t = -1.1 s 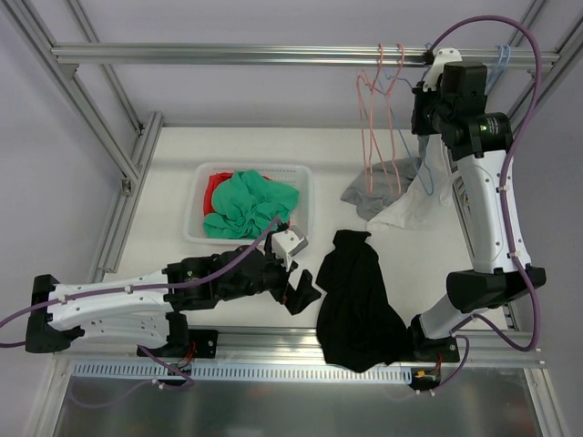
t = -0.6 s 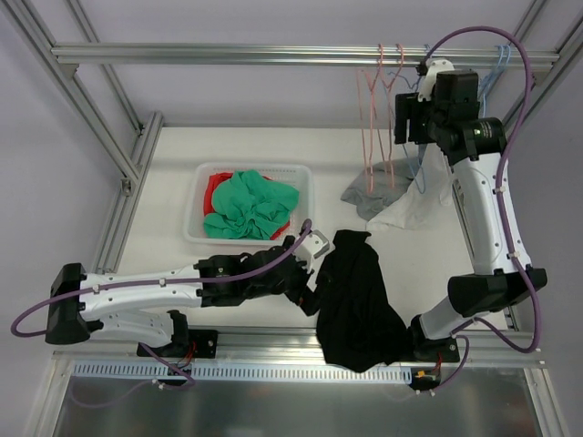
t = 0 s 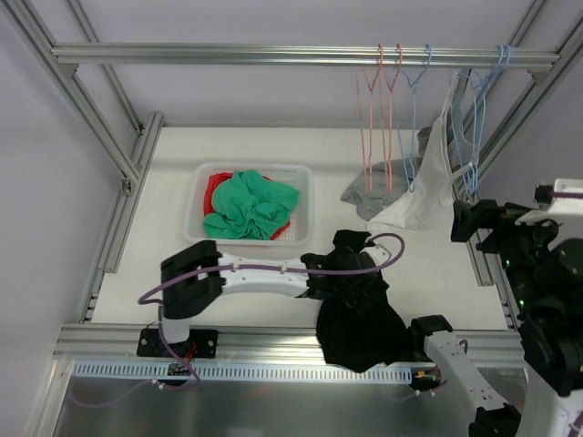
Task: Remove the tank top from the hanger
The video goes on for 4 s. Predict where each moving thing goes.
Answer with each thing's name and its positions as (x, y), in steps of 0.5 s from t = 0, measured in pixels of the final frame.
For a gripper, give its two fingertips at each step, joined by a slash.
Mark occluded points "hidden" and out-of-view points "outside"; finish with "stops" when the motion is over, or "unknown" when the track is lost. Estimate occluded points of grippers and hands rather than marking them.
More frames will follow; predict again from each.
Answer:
black tank top: (359, 304) (352, 303) (310, 246) (290, 186) (281, 188) (274, 208) stops
robot's left gripper: (345, 281)/(369, 305) (357, 298)/(358, 299) (321, 225)/(322, 226) (290, 144)/(291, 144) (277, 170)/(278, 170) (278, 208)/(279, 209) (253, 177)/(286, 179) (160, 201)/(197, 190) (148, 241)/(185, 233)
robot's right gripper: (458, 199)/(506, 202) (430, 233)/(473, 221) (436, 235)/(481, 225) (445, 238)/(491, 228) (434, 236)/(478, 226) (424, 236)/(465, 224) (413, 225)/(451, 216) (429, 243)/(470, 242) (436, 264)/(479, 264)

